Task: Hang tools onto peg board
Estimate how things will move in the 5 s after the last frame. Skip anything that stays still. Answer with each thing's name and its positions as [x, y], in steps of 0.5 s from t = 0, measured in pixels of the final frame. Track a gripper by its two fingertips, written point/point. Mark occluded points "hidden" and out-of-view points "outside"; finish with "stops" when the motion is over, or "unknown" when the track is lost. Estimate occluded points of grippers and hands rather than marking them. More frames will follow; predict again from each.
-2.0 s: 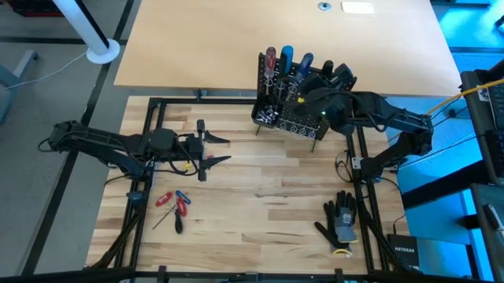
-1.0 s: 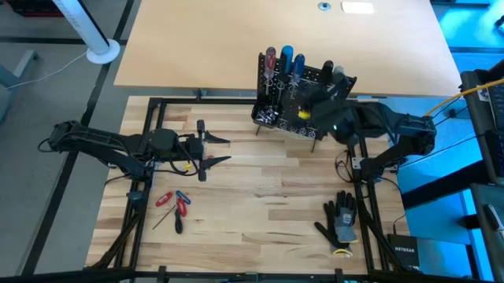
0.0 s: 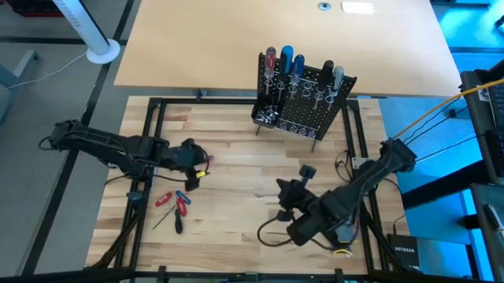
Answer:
red-handled screwdriver: [198, 164] [198, 164] [198, 164] [198, 164] [198, 165] [201, 166] [218, 168] [234, 187] [237, 192] [238, 194] [242, 189]
robot's left gripper: [208, 162]/[209, 172] [196, 161]/[199, 170] [194, 156]/[198, 165] [197, 162]/[199, 170] [198, 165]/[199, 168] [202, 166]/[202, 169] [222, 163]/[222, 166] [240, 189]/[238, 193] [244, 191]/[243, 196] [243, 194]/[241, 199] [243, 195]/[241, 200]
robot's right gripper: [277, 180]/[278, 179] [271, 194]/[271, 194] [271, 194]/[271, 194] [271, 194]/[271, 194] [271, 195]/[271, 195] [268, 202]/[270, 198] [273, 209]/[277, 197] [275, 194]/[282, 183] [246, 209]/[249, 196] [231, 202]/[234, 188] [233, 199]/[235, 192]

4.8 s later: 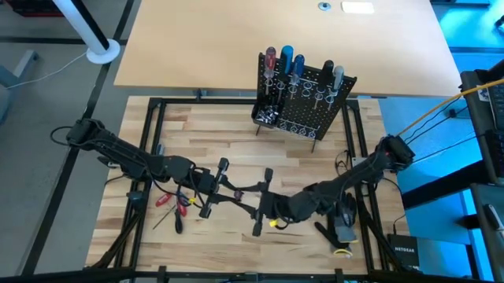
red-handled screwdriver: [239, 195] [247, 181] [262, 160] [302, 107] [309, 75] [308, 70] [309, 71] [310, 69] [309, 79] [306, 86] [306, 88]
robot's left gripper: [243, 195]/[241, 200] [243, 194]/[241, 199] [233, 177]/[229, 190] [229, 170]/[227, 183] stops
robot's right gripper: [232, 201]/[234, 190] [233, 196]/[236, 187] [256, 164]/[260, 156] [297, 97]/[305, 91] [307, 58]/[316, 54] [306, 58]/[314, 55] [308, 63]/[316, 60] [306, 60]/[314, 57] [304, 68]/[313, 65] [298, 73]/[313, 66] [288, 118]/[299, 104]

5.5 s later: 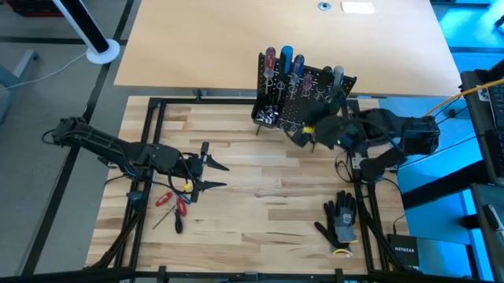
robot's left gripper: [229, 170]/[227, 183] [229, 170]/[227, 183] [229, 170]/[227, 183] [229, 170]/[227, 183] [227, 173]/[225, 185] [202, 182]/[204, 191] [177, 203]/[182, 211] [178, 212]/[182, 221] [169, 187]/[175, 195] [172, 161]/[179, 167] [164, 145]/[171, 151]
robot's right gripper: [295, 105]/[299, 100] [302, 86]/[303, 86] [305, 81]/[306, 81] [297, 100]/[298, 99] [282, 174]/[282, 173] [273, 200]/[273, 199] [271, 194]/[271, 193] stops

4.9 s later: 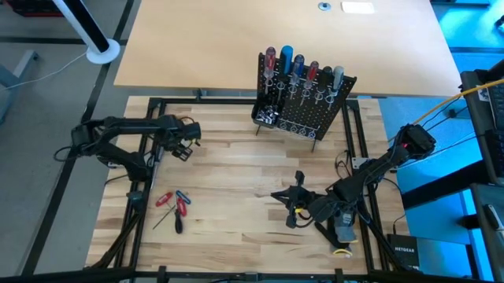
gray-handled screwdriver: [157, 164] [157, 164] [159, 164] [161, 164] [162, 162] [168, 152] [191, 133] [224, 120] [237, 161] [236, 177] [241, 175]
robot's left gripper: [165, 145]/[172, 150] [156, 148]/[163, 154] [159, 151]/[166, 157] [161, 151]/[167, 157] [163, 150]/[167, 155] [171, 141]/[175, 145] [192, 120]/[196, 124] [224, 108]/[228, 112] [240, 153]/[240, 160] [238, 172]/[237, 179] [238, 173]/[237, 180]
robot's right gripper: [271, 195]/[271, 195] [272, 195]/[272, 194] [272, 195]/[272, 194] [272, 195]/[272, 194] [272, 196]/[272, 196] [272, 196]/[272, 196] [272, 196]/[272, 196] [272, 196]/[272, 196] [271, 195]/[271, 194] [250, 189]/[251, 180] [232, 183]/[235, 172]

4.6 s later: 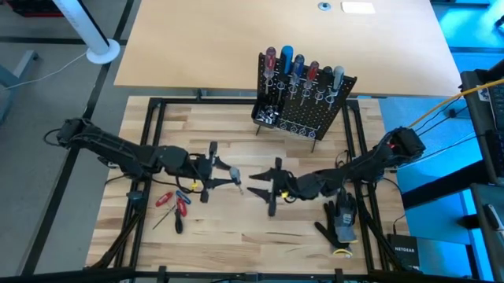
gray-handled screwdriver: [236, 178] [242, 175] [247, 171] [253, 167] [282, 155] [308, 143] [311, 133] [305, 125] [314, 129] stops
robot's left gripper: [238, 172]/[237, 180] [238, 173]/[237, 180] [238, 173]/[237, 182] [228, 164]/[226, 178] [224, 169]/[223, 181] [223, 166]/[223, 178] stops
robot's right gripper: [247, 187]/[249, 177] [231, 182]/[234, 172] [230, 181]/[231, 176] [247, 169]/[249, 164] [278, 155]/[281, 151] [306, 139]/[310, 137] [311, 129]/[315, 127] [300, 124]/[304, 121] [311, 127]/[315, 125] [309, 120]/[312, 117] [309, 122]/[313, 119]

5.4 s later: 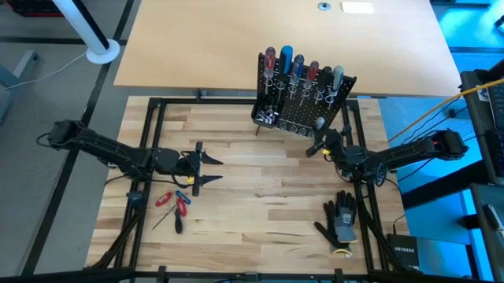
robot's left gripper: [223, 165]/[223, 176] [224, 164]/[223, 176] [224, 164]/[223, 176] [223, 165]/[223, 177] [223, 165]/[223, 177] [223, 165]/[223, 177] [211, 190]/[207, 202] [184, 207]/[178, 218] [181, 213]/[174, 222] [183, 215]/[177, 221] [187, 219]/[184, 222]
robot's right gripper: [312, 125]/[316, 123] [311, 124]/[315, 121] [309, 125]/[314, 122] [309, 124]/[315, 121] [304, 125]/[315, 118] [299, 149]/[307, 137] [285, 189]/[289, 175] [275, 198]/[278, 183] stops

